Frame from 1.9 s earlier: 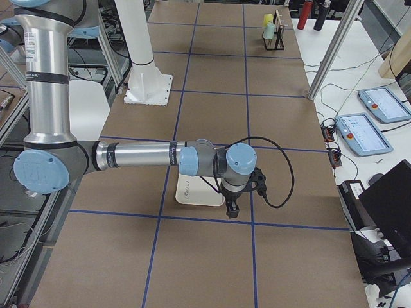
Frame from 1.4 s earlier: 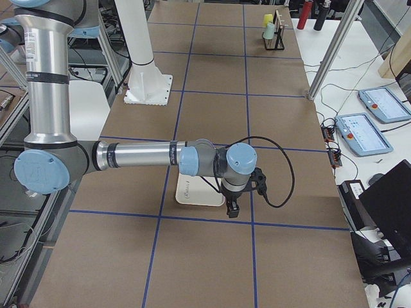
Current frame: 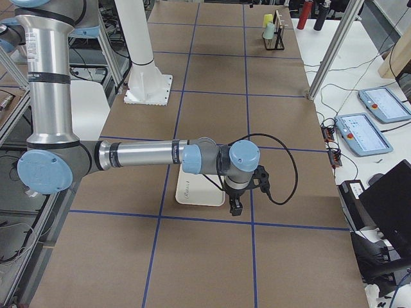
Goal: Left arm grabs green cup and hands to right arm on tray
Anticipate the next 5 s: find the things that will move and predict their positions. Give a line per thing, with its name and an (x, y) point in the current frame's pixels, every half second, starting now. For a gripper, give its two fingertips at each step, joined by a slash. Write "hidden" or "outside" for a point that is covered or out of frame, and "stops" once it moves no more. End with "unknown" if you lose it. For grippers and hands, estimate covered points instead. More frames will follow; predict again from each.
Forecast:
robot's left gripper: (248, 9)/(247, 16) (253, 15)/(254, 21) (255, 22)/(257, 29) (260, 26)/(262, 33) (264, 29)/(267, 35) (265, 31)/(267, 37) (264, 33)/(266, 39) stops

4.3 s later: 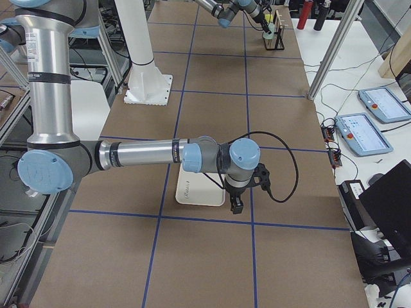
pale green cup: (269, 31) (269, 31) (269, 31) (270, 30) (272, 27) (274, 24) (275, 19) (275, 14) (277, 16) (278, 19) (279, 22)
robot's left gripper: (263, 33)/(266, 40) (265, 34)/(267, 41) (265, 34)/(268, 41) (266, 34)/(268, 40) (267, 33)/(269, 38) (270, 28)/(272, 33) (270, 26)/(272, 30) (272, 18)/(274, 23) (274, 12)/(276, 17) (278, 12)/(280, 16) (275, 25)/(279, 26)
robot's right gripper: (228, 187)/(233, 209) (228, 188)/(233, 210) (228, 188)/(233, 210) (228, 188)/(233, 210) (228, 188)/(233, 210) (228, 188)/(233, 210) (228, 188)/(233, 210) (227, 188)/(233, 210) (230, 185)/(236, 207) (234, 181)/(241, 202) (242, 182)/(251, 203)

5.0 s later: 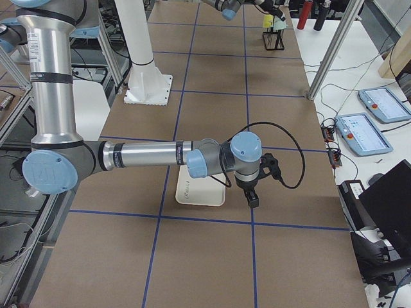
pale green cup: (279, 22) (273, 30) (267, 37) (261, 40) (254, 44) (245, 42) (235, 41) (233, 38) (233, 35) (232, 34) (229, 36)
robot's left gripper: (275, 26)/(279, 27) (269, 36)/(274, 36) (262, 43)/(268, 41) (256, 49)/(262, 45) (251, 50)/(257, 44) (239, 49)/(247, 43) (231, 49)/(239, 42) (228, 45)/(238, 38) (228, 44)/(238, 37) (227, 44)/(237, 36) (222, 47)/(232, 40)
robot's right gripper: (243, 182)/(251, 203) (263, 156)/(270, 175) (268, 118)/(270, 137) (260, 88)/(261, 107) (249, 71)/(251, 91) (240, 61)/(244, 80) (232, 55)/(237, 72) (229, 49)/(235, 67) (229, 44)/(235, 61) stops

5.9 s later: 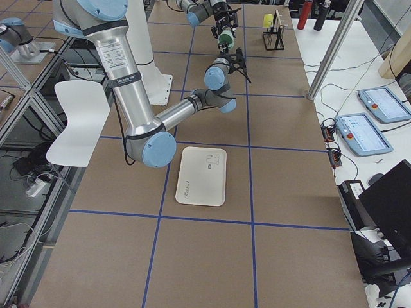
pale green cup: (225, 38) (225, 39) (225, 39) (225, 40) (225, 40) (225, 40) (225, 40) (226, 41) (226, 41) (229, 43) (234, 49)
robot's right gripper: (228, 45)/(232, 59) (228, 45)/(231, 57) (228, 44)/(231, 55) (228, 46)/(231, 53) (228, 46)/(230, 53) (229, 47)/(230, 52) (229, 48)/(230, 52) (229, 49)/(230, 51) (229, 50)/(229, 51) (231, 51)/(231, 52) (235, 56)/(235, 57)

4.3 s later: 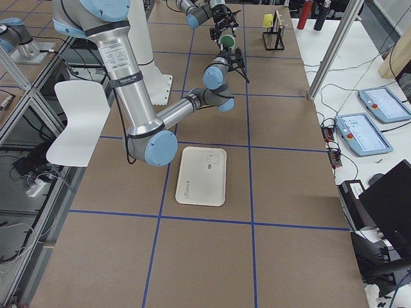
pale green cup: (227, 41) (232, 47) (242, 56) (255, 78) (265, 102) (263, 123) (244, 140) (229, 153) (219, 159) (209, 164) (204, 168)
robot's left gripper: (218, 50)/(232, 41) (219, 49)/(232, 40) (220, 49)/(233, 40) (224, 52)/(233, 43) (235, 48)/(240, 42) (244, 36)/(247, 35) (249, 28)/(251, 31) (247, 23)/(248, 29) (245, 17)/(245, 23) stops
robot's right gripper: (230, 50)/(230, 51) (233, 53)/(233, 54) (244, 63)/(245, 64) (261, 87)/(261, 88) (269, 109)/(270, 110) (272, 131)/(272, 132) (255, 148)/(255, 148) (230, 157)/(230, 157) (218, 162)/(218, 163) (211, 167)/(211, 168) (209, 173)/(209, 173)

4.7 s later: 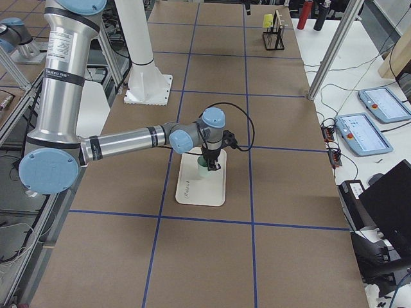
robot's left gripper: (244, 15)/(245, 22) (244, 15)/(245, 22) (243, 16)/(244, 22) (243, 15)/(244, 22) (242, 8)/(242, 15) outside/(235, 5) outside/(227, 6) (226, 1)/(223, 7) (221, 0)/(219, 6) stops
robot's right gripper: (209, 170)/(210, 170) (209, 174)/(209, 175) (206, 169)/(210, 175) (209, 159)/(218, 175) (215, 165)/(223, 183) (219, 174)/(228, 194) (219, 178)/(226, 200) (213, 186)/(219, 208) (212, 187)/(216, 210) stops

